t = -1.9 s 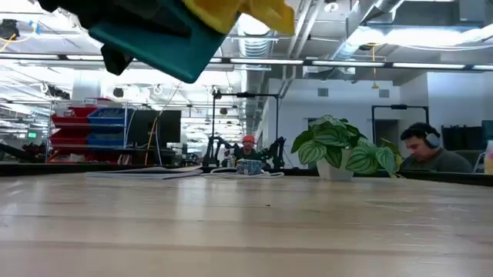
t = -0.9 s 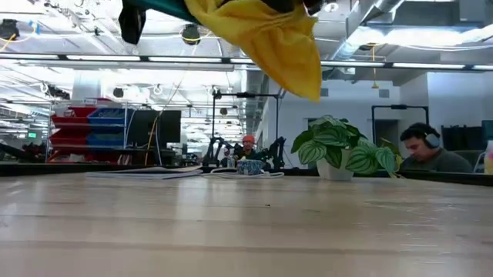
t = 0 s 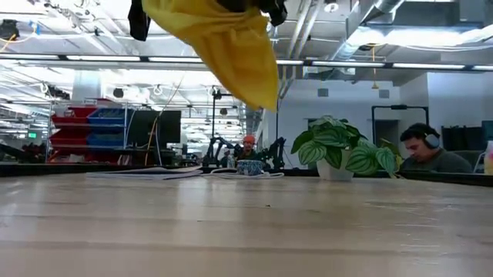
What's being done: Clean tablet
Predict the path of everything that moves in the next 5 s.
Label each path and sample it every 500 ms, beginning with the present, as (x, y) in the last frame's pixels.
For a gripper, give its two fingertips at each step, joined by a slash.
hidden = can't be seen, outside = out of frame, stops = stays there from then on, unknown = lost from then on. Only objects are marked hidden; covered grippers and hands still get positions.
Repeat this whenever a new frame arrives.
teal tablet: hidden (181, 0) hidden (183, 0) (183, 2) (181, 9) (183, 7) (180, 12) (177, 9) stops
yellow cloth: (220, 37) (254, 19) (208, 18) (236, 22) (294, 15) (320, 0) (268, 0) (239, 0) (250, 0) (276, 0) hidden
left gripper: outside (197, 9)/(194, 2) outside outside outside (205, 10)/(201, 2) (208, 6)/(204, 1) (203, 14)/(200, 5) (203, 10)/(200, 2) (206, 9)/(203, 2) (203, 8)/(199, 1)
right gripper: (210, 0)/(216, 5) outside outside outside (260, 6)/(267, 11) outside outside outside outside outside outside

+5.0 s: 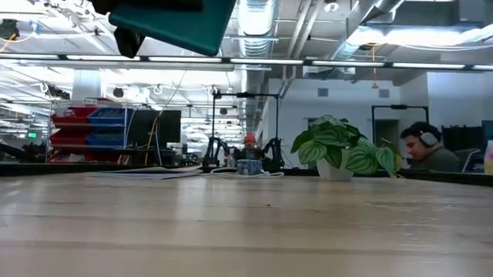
teal tablet: (176, 8) (180, 13) (171, 12) (144, 49) (83, 119) (91, 142) (125, 141) (131, 129) (144, 158) (154, 182) (128, 182)
yellow cloth: hidden (243, 0) (317, 0) (355, 1) (389, 3) (391, 3) (397, 2) (398, 2) (396, 4) (395, 5) (408, 4)
left gripper: (203, 8)/(199, 1) (203, 17)/(200, 8) (193, 18)/(190, 11) (147, 69)/(148, 61) (48, 140)/(55, 136) (52, 173)/(59, 168) (65, 187)/(71, 181) (17, 192)/(37, 185) (61, 177)/(84, 166) (122, 161)/(132, 156) (99, 172)/(106, 170)

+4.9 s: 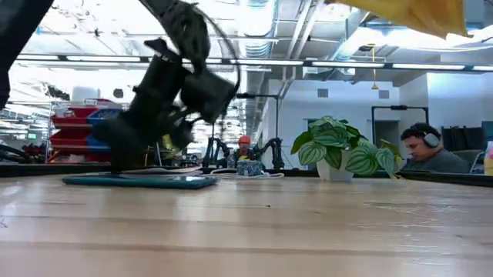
teal tablet: (140, 182) (77, 183) (75, 183) (106, 192) (117, 193) stops
yellow cloth: (407, 4) (414, 3) (401, 5) (379, 11) (348, 108) (344, 153) (344, 173) stops
left gripper: (116, 174)/(123, 172) (31, 163)/(37, 162) (79, 181)/(82, 179) (94, 172)/(99, 172) (100, 172)/(106, 172) (105, 171)/(109, 170) (129, 106)/(134, 104) (132, 34)/(136, 30) (120, 26)/(122, 22) (128, 34)/(129, 30) (134, 38)/(135, 34)
right gripper: outside outside outside outside (327, 103)/(327, 99) (332, 147)/(322, 138) (334, 102)/(333, 81) (350, 50)/(362, 28) (385, 42)/(376, 64) (392, 46)/(379, 68) (377, 62)/(374, 78)

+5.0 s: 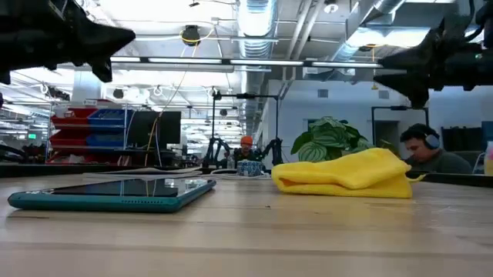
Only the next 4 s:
left gripper: (134, 38)/(135, 34) (139, 90)/(139, 87) (139, 88)/(139, 85) (137, 81)/(137, 78) (130, 65)/(130, 61) stops
right gripper: (377, 62)/(374, 78) (377, 84)/(374, 98) stops

